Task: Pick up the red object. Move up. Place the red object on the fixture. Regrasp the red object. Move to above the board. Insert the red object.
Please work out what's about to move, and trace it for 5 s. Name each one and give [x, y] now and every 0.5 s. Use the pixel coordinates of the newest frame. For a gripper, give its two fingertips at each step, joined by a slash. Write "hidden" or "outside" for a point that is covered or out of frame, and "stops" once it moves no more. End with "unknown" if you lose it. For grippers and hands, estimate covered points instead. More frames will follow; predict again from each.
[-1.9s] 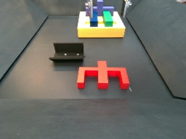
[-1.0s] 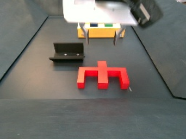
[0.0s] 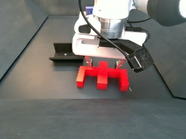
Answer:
red three-pronged block: [103, 75] [102, 75] [102, 75] [102, 72] [102, 68] [103, 66] [89, 52] [79, 41] [73, 38] [66, 42] [65, 44]
gripper: [91, 68]/[114, 71] [97, 69]/[107, 70] [96, 69]/[106, 70] [96, 69]/[106, 70] [96, 67]/[106, 68] [96, 60]/[107, 61] [85, 48]/[96, 49] [75, 36]/[86, 37] [69, 32]/[79, 32] [62, 35]/[71, 35] [61, 36]/[70, 36]

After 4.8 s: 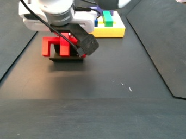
red three-pronged block: [65, 44] [66, 45] [68, 46] stops
gripper: [60, 36]/[69, 36] [64, 38]/[73, 39] [57, 35]/[78, 36] [54, 24]/[76, 25] [51, 22]/[74, 23] [50, 20]/[74, 22] [51, 17]/[74, 20] [52, 26]/[74, 28] [54, 31]/[75, 32] [56, 35]/[77, 36] [57, 38]/[78, 39]

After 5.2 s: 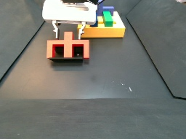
red three-pronged block: [68, 46] [69, 46] [69, 46] [69, 46] hidden hidden hidden hidden hidden hidden [105, 1]
gripper: [58, 38]/[78, 39] [63, 39]/[73, 39] [64, 39]/[73, 39] [66, 38]/[75, 39] [62, 17]/[73, 17] outside outside outside outside outside outside

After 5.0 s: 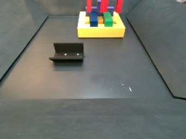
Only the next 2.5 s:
red three-pronged block: [105, 1] [104, 5] [102, 9] [102, 13] [102, 14] [101, 15]
gripper: outside outside [98, 1]/[106, 1] [97, 6]/[105, 6] [97, 7]/[105, 7] [97, 11]/[104, 11]

